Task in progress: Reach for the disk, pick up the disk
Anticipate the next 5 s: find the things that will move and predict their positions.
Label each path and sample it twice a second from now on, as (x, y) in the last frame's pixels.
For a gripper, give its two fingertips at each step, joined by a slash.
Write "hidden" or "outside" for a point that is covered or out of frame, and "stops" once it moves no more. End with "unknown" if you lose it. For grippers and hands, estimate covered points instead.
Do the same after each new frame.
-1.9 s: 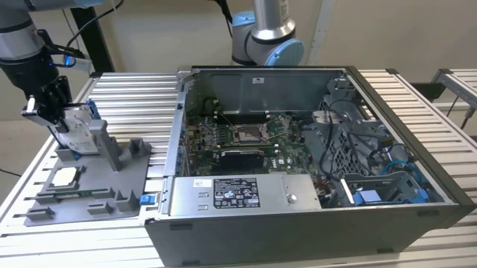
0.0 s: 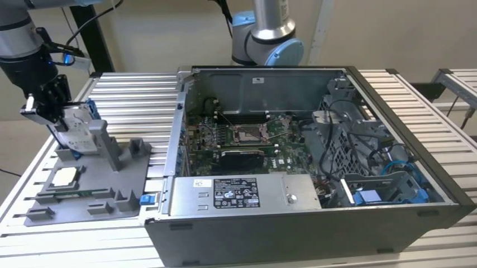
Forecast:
hard disk in blue caddy: (80, 130) (79, 128) (78, 127) (77, 125) (76, 124) (75, 122) (74, 120) (72, 117) (70, 114) (67, 108) (63, 102)
gripper: (66, 127)/(66, 127) (64, 126)/(64, 126) (63, 124)/(63, 124) (63, 123)/(63, 123) (63, 123)/(63, 123) (63, 123)/(63, 123) (63, 123)/(63, 123) (61, 119)/(61, 119) (57, 113)/(57, 113) (53, 107)/(53, 107) (49, 101)/(49, 101)

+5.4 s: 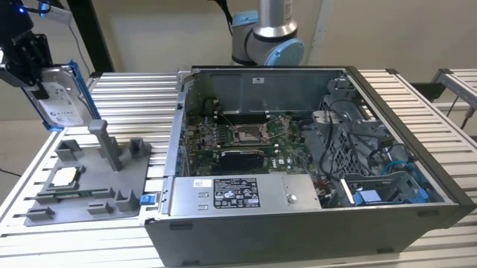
hard disk in blue caddy: (60, 97) (57, 91) (53, 84) (49, 77) (45, 69) (41, 61) (36, 52) (31, 44) (27, 36) (23, 29) (21, 25)
gripper: (46, 96)/(46, 96) (42, 90)/(42, 90) (38, 83)/(38, 83) (34, 75)/(34, 75) (28, 67)/(28, 67) (23, 58)/(23, 58) (18, 49)/(18, 49) (12, 40)/(12, 40) (6, 31)/(6, 31) (2, 23)/(2, 23) outside

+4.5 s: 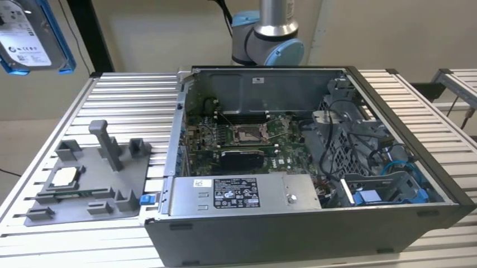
hard disk in blue caddy: (23, 29) (21, 25) (20, 22) (29, 22) (37, 22) (43, 22) (47, 22) (52, 22) (56, 22) (59, 22) (62, 22)
gripper: (2, 23)/(2, 23) outside outside (7, 15)/(7, 15) (18, 15)/(18, 15) (24, 15)/(24, 15) (29, 15)/(29, 15) (33, 16)/(33, 16) (36, 16)/(36, 16) (41, 16)/(41, 16) (43, 16)/(43, 16)

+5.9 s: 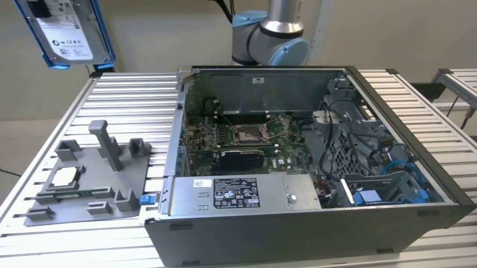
hard disk in blue caddy: (66, 22) (79, 23) (93, 23) (107, 24) (120, 24) (134, 25) (148, 25) (160, 25) (171, 26) (181, 26) (191, 27)
gripper: (47, 15)/(47, 15) (61, 16)/(61, 16) (75, 16)/(75, 16) (89, 17)/(89, 17) (104, 18)/(104, 18) (118, 19)/(118, 19) (131, 19)/(131, 19) (145, 20)/(145, 20) (157, 21)/(157, 21) (168, 21)/(168, 21) (180, 22)/(180, 22)

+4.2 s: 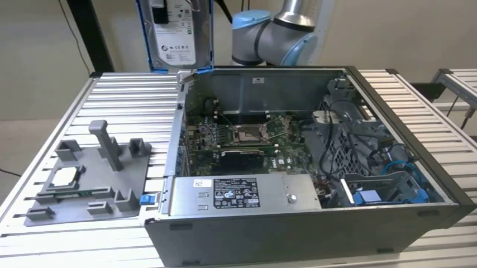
hard disk in blue caddy: (176, 26) (185, 27) (193, 27) (197, 27) (202, 27) (206, 27) (207, 27) (208, 27) (212, 27) (217, 28) (222, 28)
gripper: (162, 21)/(162, 21) (173, 21)/(173, 21) (184, 22)/(184, 22) (189, 22)/(189, 22) (190, 22)/(190, 22) (191, 22)/(191, 22) (192, 22)/(192, 22) (193, 22)/(193, 22) (198, 22)/(198, 22) (201, 22)/(201, 22) (205, 22)/(205, 22)

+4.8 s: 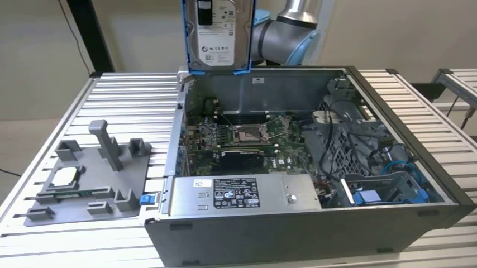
hard disk in blue caddy: (220, 28) (224, 28) (233, 28) (244, 28) (257, 28) (265, 29) (273, 29) (280, 29) (285, 29) (290, 29) (295, 30)
gripper: (204, 22)/(204, 22) (208, 22)/(208, 22) (217, 23)/(217, 23) (229, 23)/(229, 23) (241, 23)/(241, 23) (249, 24)/(249, 24) (256, 24)/(256, 24) (263, 24)/(263, 24) (271, 25)/(271, 25) (276, 25)/(276, 25) (279, 25)/(279, 25)

